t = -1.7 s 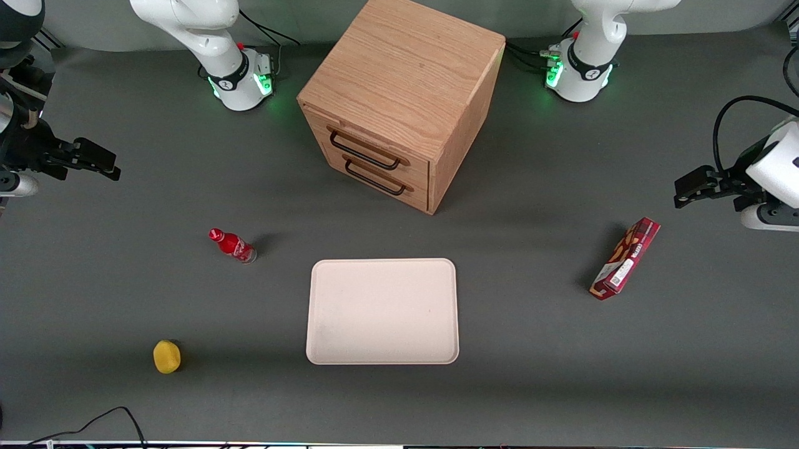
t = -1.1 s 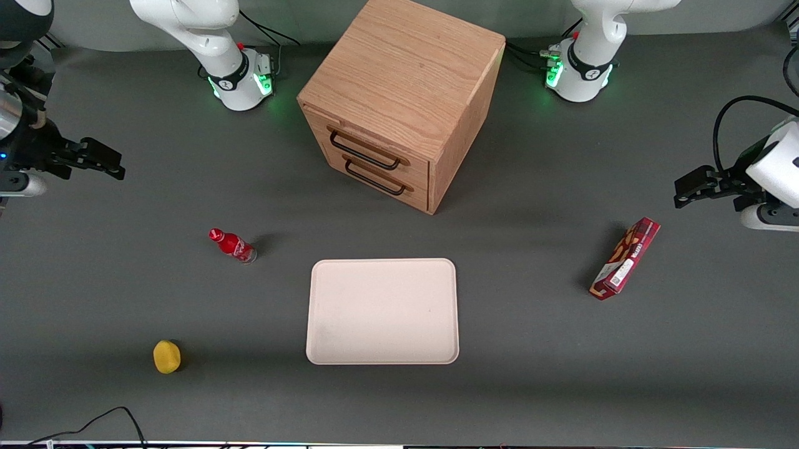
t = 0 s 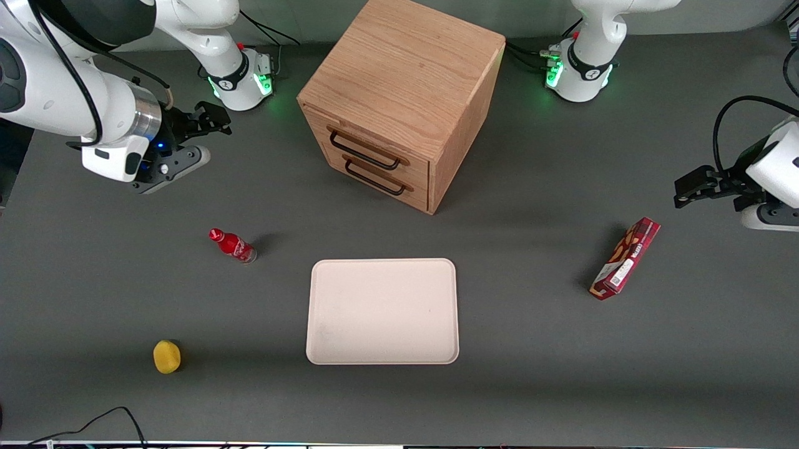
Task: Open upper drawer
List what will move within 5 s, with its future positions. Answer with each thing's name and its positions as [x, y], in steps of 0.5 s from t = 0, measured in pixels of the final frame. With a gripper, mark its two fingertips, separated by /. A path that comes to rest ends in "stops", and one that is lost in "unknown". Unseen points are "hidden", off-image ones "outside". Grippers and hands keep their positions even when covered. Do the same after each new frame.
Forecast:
gripper: [188, 152]/[228, 131] [225, 154]/[258, 126] [272, 174]/[301, 145] [307, 174]/[334, 145] [326, 166]/[351, 137] [337, 167]/[361, 137] [338, 170]/[361, 139] [339, 172]/[362, 142] [342, 174]/[365, 143] stops

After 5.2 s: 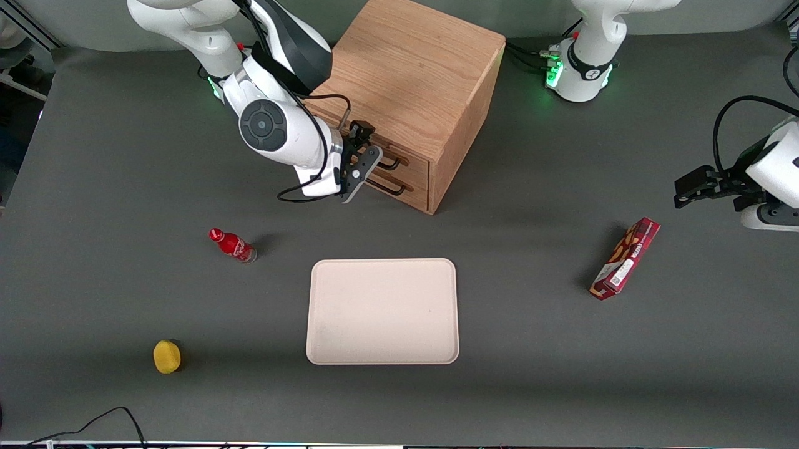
wooden upper drawer with black handle: [391, 109] [391, 109] [391, 109] [391, 109] [388, 113] [382, 123] [376, 134] [367, 146] [358, 160] [351, 171] [344, 181]
gripper: [346, 176]/[369, 145] [346, 181]/[369, 149] [347, 183]/[369, 153] [345, 187]/[367, 156] [345, 195]/[367, 164] [339, 209]/[362, 178] [327, 223]/[351, 194] [317, 237]/[342, 208] [308, 251]/[334, 222] [297, 266]/[324, 237] [288, 279]/[316, 250]

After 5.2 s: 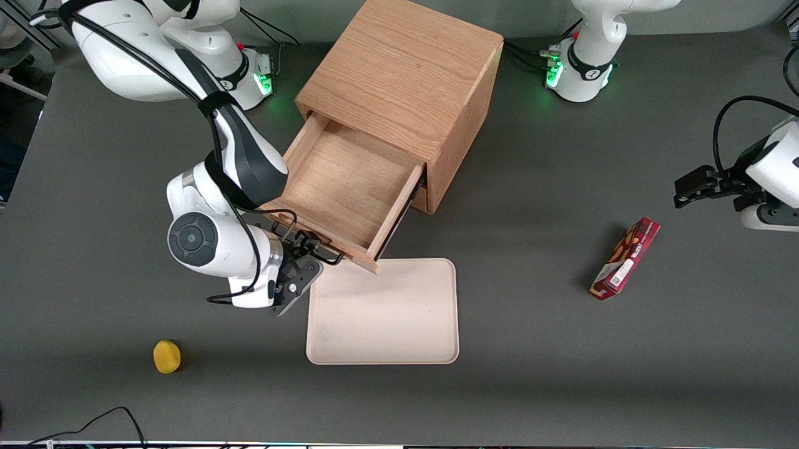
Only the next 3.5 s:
gripper: [287, 282]/[315, 253] [282, 284]/[310, 255] [274, 277]/[303, 247] [272, 258]/[302, 227] [232, 230]/[268, 198] [141, 197]/[189, 172] [81, 148]/[135, 131] [71, 128]/[122, 118]

